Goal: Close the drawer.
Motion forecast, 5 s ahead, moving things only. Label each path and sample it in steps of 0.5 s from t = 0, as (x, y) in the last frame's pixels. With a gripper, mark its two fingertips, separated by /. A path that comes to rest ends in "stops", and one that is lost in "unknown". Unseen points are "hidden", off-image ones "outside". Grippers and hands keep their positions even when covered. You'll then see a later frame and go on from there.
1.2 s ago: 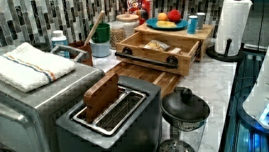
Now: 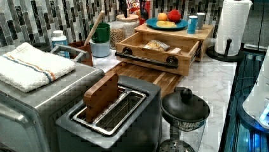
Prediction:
wooden drawer with black handle: (157, 51) (157, 51) (157, 51) (157, 51) (157, 51) (158, 51) (161, 49) (163, 46) (167, 43) (171, 40) (172, 39)
black robot gripper: (126, 18)/(145, 19) (121, 31)/(133, 31) (116, 45)/(121, 43) (124, 63)/(126, 63) (133, 74)/(135, 74) (139, 72)/(141, 72) (140, 65)/(142, 65) (145, 62)/(147, 62) (149, 58)/(151, 58) (153, 54)/(155, 54) (155, 52)/(157, 52)

